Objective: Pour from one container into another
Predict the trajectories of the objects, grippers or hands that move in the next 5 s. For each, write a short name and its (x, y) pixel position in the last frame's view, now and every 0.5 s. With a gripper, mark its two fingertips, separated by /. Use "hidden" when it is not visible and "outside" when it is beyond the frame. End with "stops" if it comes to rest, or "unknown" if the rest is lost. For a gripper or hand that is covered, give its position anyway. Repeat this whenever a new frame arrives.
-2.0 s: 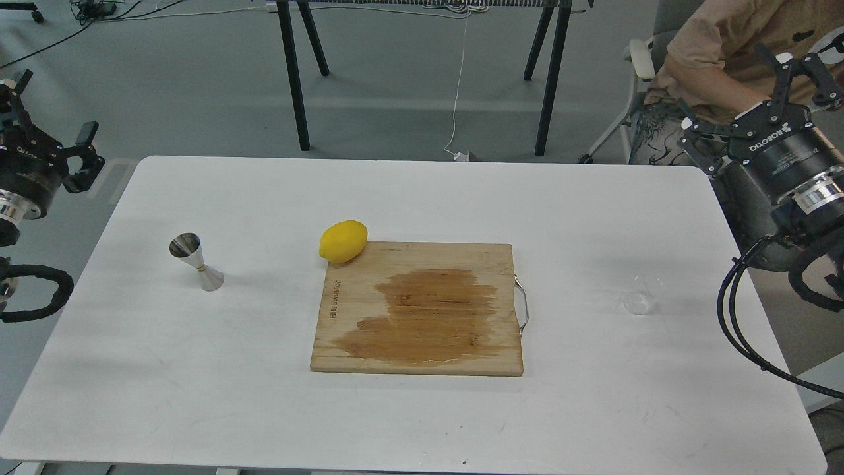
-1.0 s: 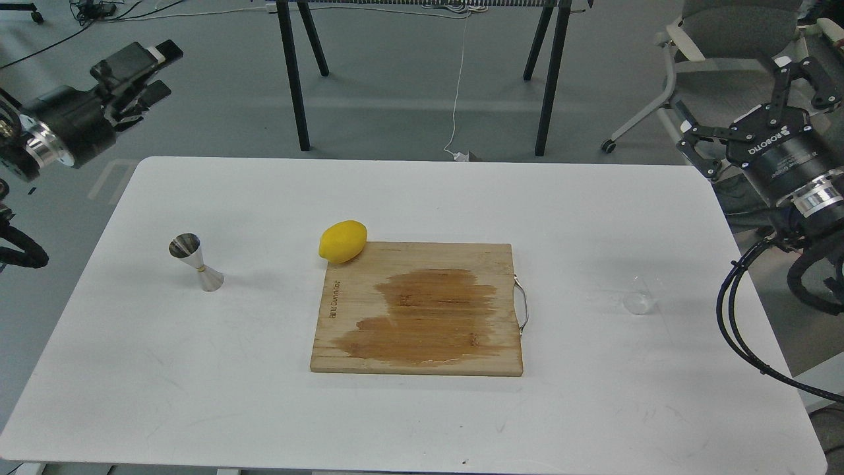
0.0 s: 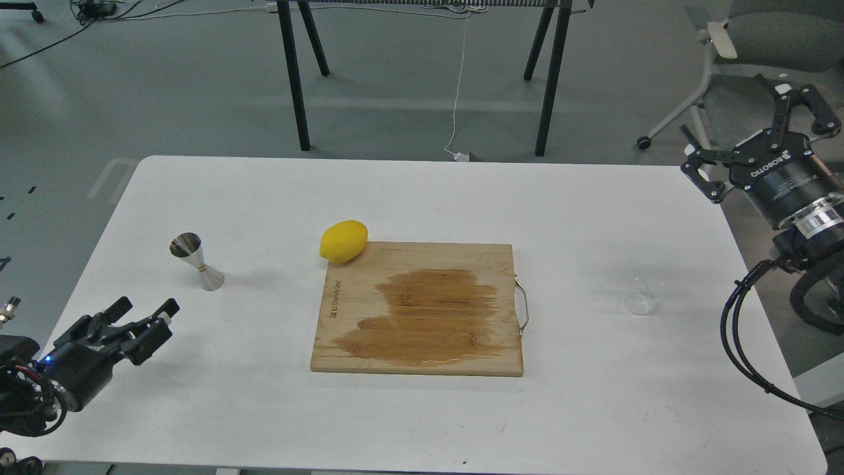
steel jigger: (196, 261) (196, 261) (196, 261) (197, 261) (199, 261) (206, 248) (226, 205) (314, 151) (418, 168) (448, 256) (445, 287)
left gripper: (128, 301)/(175, 303) (155, 288)/(201, 290) (181, 275)/(227, 277) (189, 267)/(236, 266) (189, 262)/(235, 258) (194, 248)/(234, 243) (218, 207)/(248, 201) (305, 153)/(330, 145) (407, 168)/(433, 163) (436, 254)/(467, 257) (433, 283)/(465, 290)
right gripper: (682, 125)/(757, 75) (682, 125)/(758, 75) (683, 125)/(758, 74) (686, 123)/(762, 72) (688, 121)/(764, 71) (690, 122)/(767, 71) (695, 121)/(773, 71) (703, 124)/(779, 73) (712, 134)/(787, 85) (729, 158)/(804, 117) (733, 163)/(808, 122)

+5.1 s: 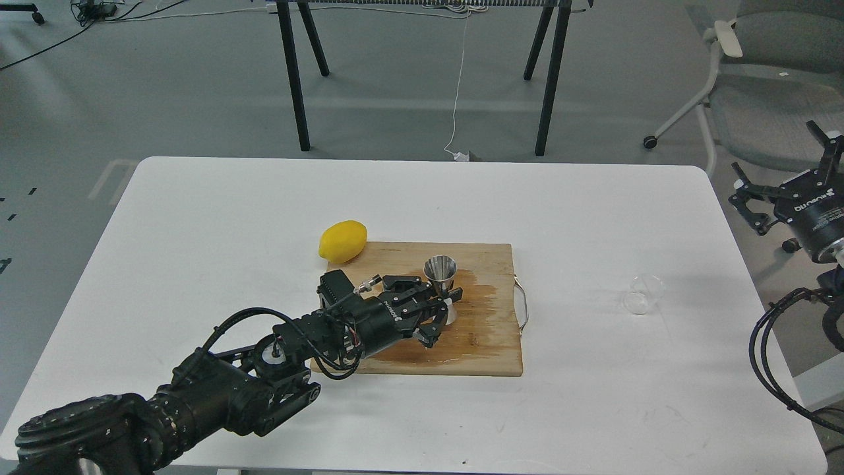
left gripper: (430, 286)/(462, 293) (422, 286)/(454, 293) (421, 287)/(454, 296) (394, 279)/(431, 295) (349, 267)/(386, 286) (304, 254)/(341, 278) (230, 183)/(267, 197) (137, 62)/(178, 115) (69, 39)/(135, 95) (87, 50)/(150, 104) (88, 56)/(148, 110)
right gripper: (733, 162)/(808, 121) (735, 161)/(810, 121) (740, 161)/(816, 119) (742, 160)/(819, 119) (743, 160)/(820, 119) (744, 160)/(821, 119) (730, 141)/(809, 99) (693, 138)/(770, 105) (712, 287)/(777, 284) (673, 343)/(732, 334) (641, 330)/(697, 319)

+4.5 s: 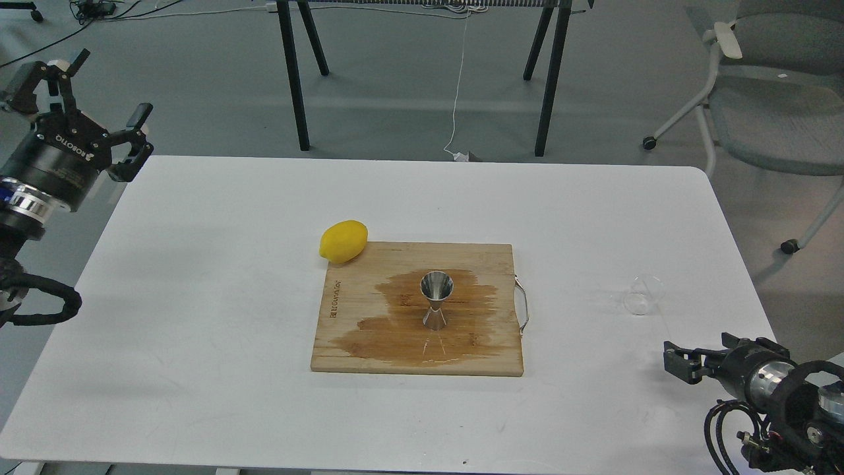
small clear glass cup: (641, 294) (641, 294) (641, 294) (641, 294) (641, 294) (610, 260) (579, 226) (523, 201) (470, 204) (448, 214) (439, 221)
left gripper: (88, 50)/(150, 104) (88, 57)/(148, 110) (87, 63)/(146, 116) (83, 68)/(143, 120) (80, 71)/(140, 123) (86, 78)/(144, 129) (92, 86)/(148, 135) (101, 92)/(156, 142) (112, 98)/(167, 145) stops
right gripper: (665, 344)/(723, 335) (639, 328)/(695, 317) (619, 312)/(673, 298) (615, 305)/(664, 293) (611, 300)/(656, 289) (584, 267)/(627, 251) (558, 233)/(598, 213) (514, 213)/(531, 179) (475, 216)/(463, 177) (450, 219)/(435, 196) (438, 221)/(423, 205)

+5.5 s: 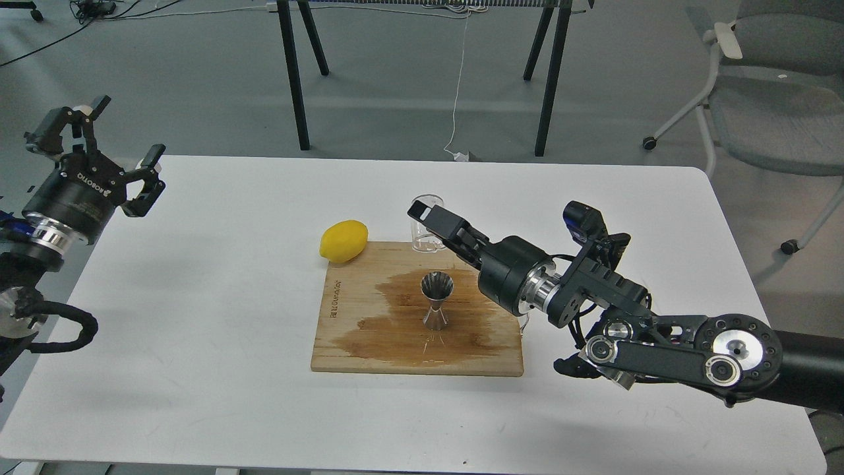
small clear glass cup: (427, 223) (454, 186) (607, 176) (636, 238) (648, 276) (652, 293) (646, 298) stops
right gripper: (426, 220)/(411, 208) (456, 194)/(444, 164) (586, 183)/(628, 165) (614, 239)/(650, 232) (626, 276)/(661, 272) (630, 293)/(666, 289) (622, 298)/(665, 292) (615, 292)/(671, 284) (610, 255)/(667, 241) (613, 144)/(671, 100) (627, 116)/(692, 62)

